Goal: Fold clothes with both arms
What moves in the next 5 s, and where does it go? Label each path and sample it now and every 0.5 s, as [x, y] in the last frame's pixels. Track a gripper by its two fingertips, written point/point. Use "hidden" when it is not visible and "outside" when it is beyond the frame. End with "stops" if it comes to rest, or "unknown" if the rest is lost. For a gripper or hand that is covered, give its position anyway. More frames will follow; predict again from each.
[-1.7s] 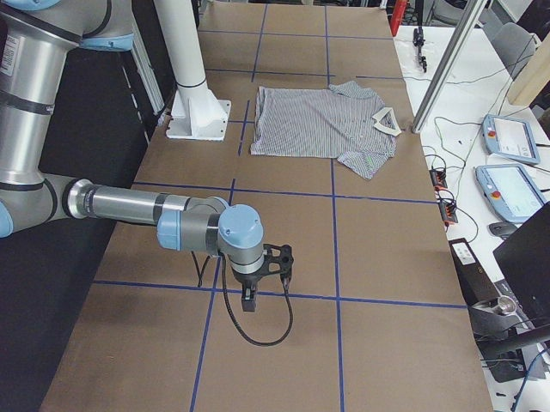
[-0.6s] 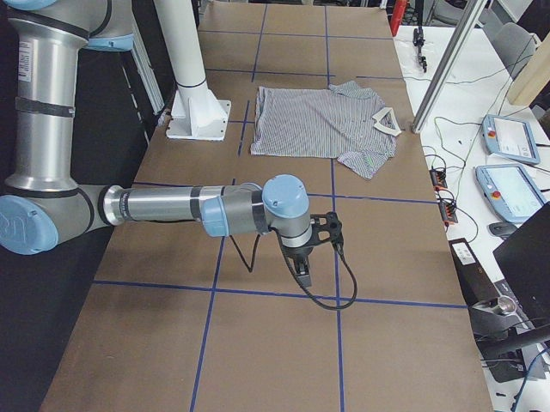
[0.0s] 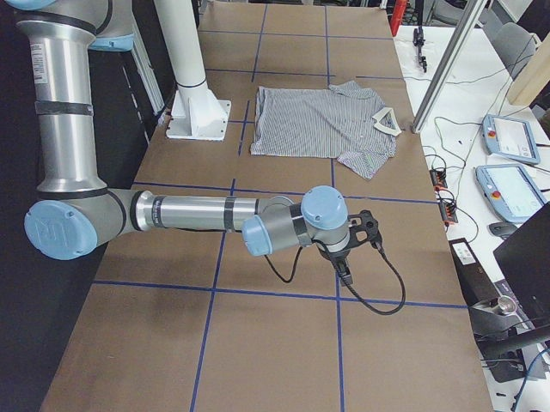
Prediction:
robot's right gripper: [335, 246]/[345, 276] [367, 191]/[375, 216] [376, 161]/[378, 182] [374, 163]/[374, 178] [372, 166]/[371, 180] [370, 170]/[370, 181] [369, 175]/[369, 179] [371, 164]/[371, 165] [370, 136]/[370, 136] [365, 128]/[365, 128] [364, 125]/[362, 129]

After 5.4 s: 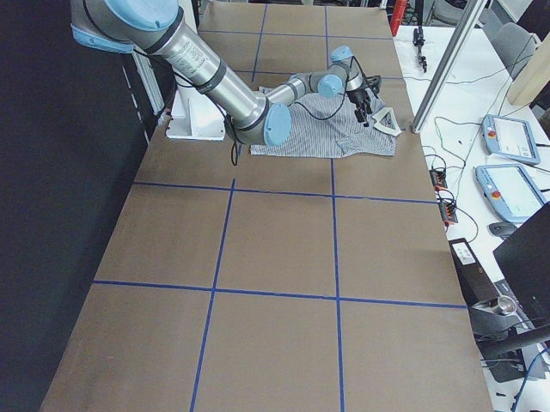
robot's left gripper: outside [350, 19]/[341, 25] [355, 45]/[351, 51] [357, 66]/[356, 72] [357, 75]/[356, 81] [357, 79]/[356, 84] [355, 81]/[355, 86] [355, 83]/[355, 86] [354, 83]/[354, 84] [353, 79]/[353, 79] [353, 96]/[353, 96]
robot's right gripper: [370, 116]/[367, 127] [378, 119]/[378, 133] [380, 145]/[386, 164] [376, 154]/[383, 174] stops

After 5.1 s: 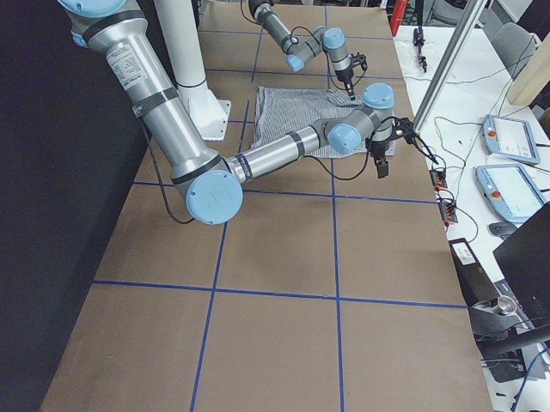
robot's left gripper: [353, 99]/[353, 100] [350, 94]/[350, 103] [330, 78]/[328, 86] [298, 70]/[294, 76] [274, 81]/[274, 87] [266, 86]/[267, 90] [265, 87]/[265, 91] [263, 88]/[264, 92] stops
robot's right gripper: [374, 157]/[381, 177] [368, 148]/[373, 168] [327, 133]/[324, 153] [283, 128]/[275, 146] [266, 131]/[258, 145] [266, 130]/[258, 145] [266, 131]/[258, 145] [266, 131]/[258, 145] [266, 131]/[258, 146] [266, 132]/[258, 147] [261, 140]/[254, 151]

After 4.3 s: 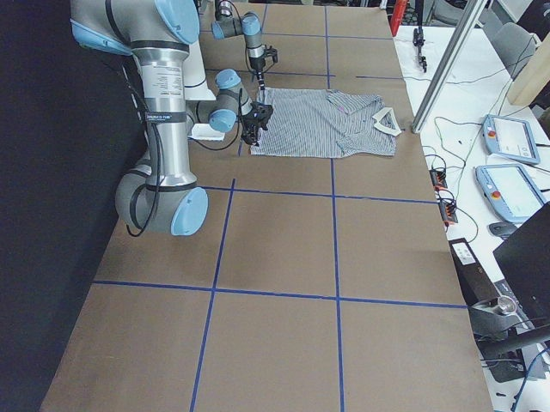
striped polo shirt: [323, 124] [323, 124] [323, 124] [323, 124] [323, 124] [323, 124] [314, 120] [298, 114] [306, 118] [316, 122] [318, 122]
robot's left gripper: [263, 90]/[263, 92] [263, 91]/[263, 91] [263, 91]/[263, 91] [263, 91]/[263, 91] [262, 91]/[262, 91] [262, 91]/[263, 91] [260, 83]/[260, 83] [248, 50]/[248, 51] [266, 49]/[266, 49] [302, 51]/[302, 52] [323, 65]/[323, 65]
robot's right gripper: [266, 131]/[258, 146] [264, 137]/[257, 149] [257, 144]/[250, 153] [255, 147]/[249, 156] [256, 147]/[251, 154] [256, 150]/[255, 151] [257, 143]/[257, 143] [244, 116]/[244, 116] [265, 105]/[265, 105] [312, 111]/[312, 111] [343, 128]/[343, 128]

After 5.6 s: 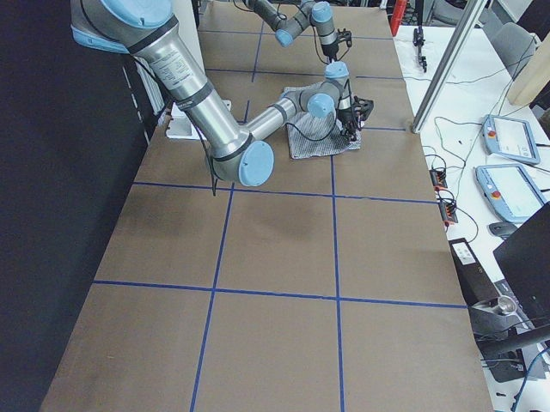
striped polo shirt: [321, 122] [321, 123] [321, 123] [321, 123] [321, 123] [321, 123] [321, 123] [322, 119] [322, 116] [322, 113] [329, 109]
robot's left gripper: [337, 75]/[337, 76] [338, 78]/[338, 79] [338, 75]/[337, 81] [332, 67]/[330, 77] [308, 74]/[306, 82] [296, 86]/[295, 90] [292, 89]/[291, 93] [288, 92]/[288, 94] [289, 91]/[289, 91] [314, 77]/[314, 77] [351, 74]/[351, 74]
robot's right gripper: [353, 141]/[353, 141] [354, 147]/[354, 147] [355, 147]/[352, 152] [359, 144]/[356, 158] stops

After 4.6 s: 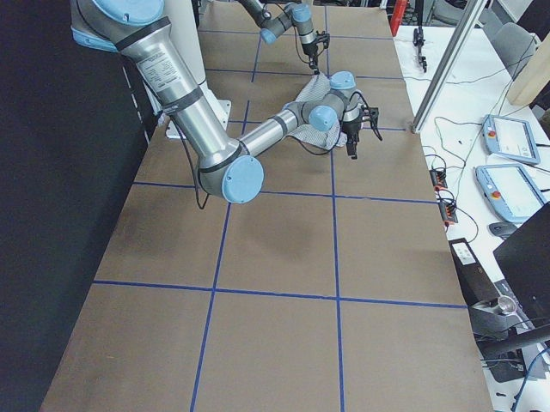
striped polo shirt: [322, 112] [330, 109] [338, 105] [342, 103] [342, 104] [342, 105] [342, 108] [343, 111] [340, 121] [337, 129] [337, 129]
robot's left gripper: [318, 75]/[318, 75] [355, 74]/[355, 74] [366, 69]/[366, 71] [367, 57]/[363, 68] [367, 56]/[363, 67] [367, 56]/[363, 67] [367, 57]/[363, 67] [367, 57]/[363, 68] [367, 58]/[363, 68] [365, 60]/[361, 71] [365, 62]/[361, 72]
robot's right gripper: [356, 143]/[354, 159] [357, 144]/[354, 160] [356, 143]/[353, 159] [358, 127]/[352, 142] [361, 119]/[355, 131] [357, 120]/[351, 130] [354, 125]/[351, 129] [351, 126]/[351, 127] [336, 143]/[335, 145] [326, 153]/[325, 155] [323, 139]/[318, 152]

